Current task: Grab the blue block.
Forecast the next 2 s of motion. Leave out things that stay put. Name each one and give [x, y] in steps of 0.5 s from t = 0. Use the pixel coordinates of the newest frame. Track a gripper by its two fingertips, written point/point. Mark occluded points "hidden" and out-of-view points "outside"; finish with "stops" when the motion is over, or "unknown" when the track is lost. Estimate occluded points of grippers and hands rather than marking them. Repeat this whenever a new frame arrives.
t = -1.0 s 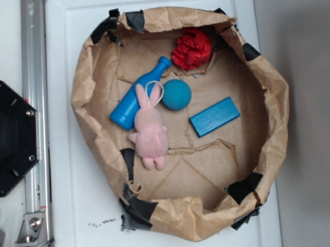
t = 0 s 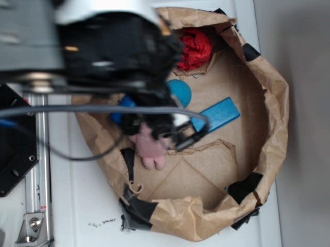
blue rectangular block: [215, 117] [215, 118] [217, 123] [205, 122] [197, 121]
black robot gripper: [147, 59]/[147, 116] [213, 74]/[211, 121] [221, 107]/[225, 132] [207, 104]/[208, 137] [199, 102]/[199, 140]

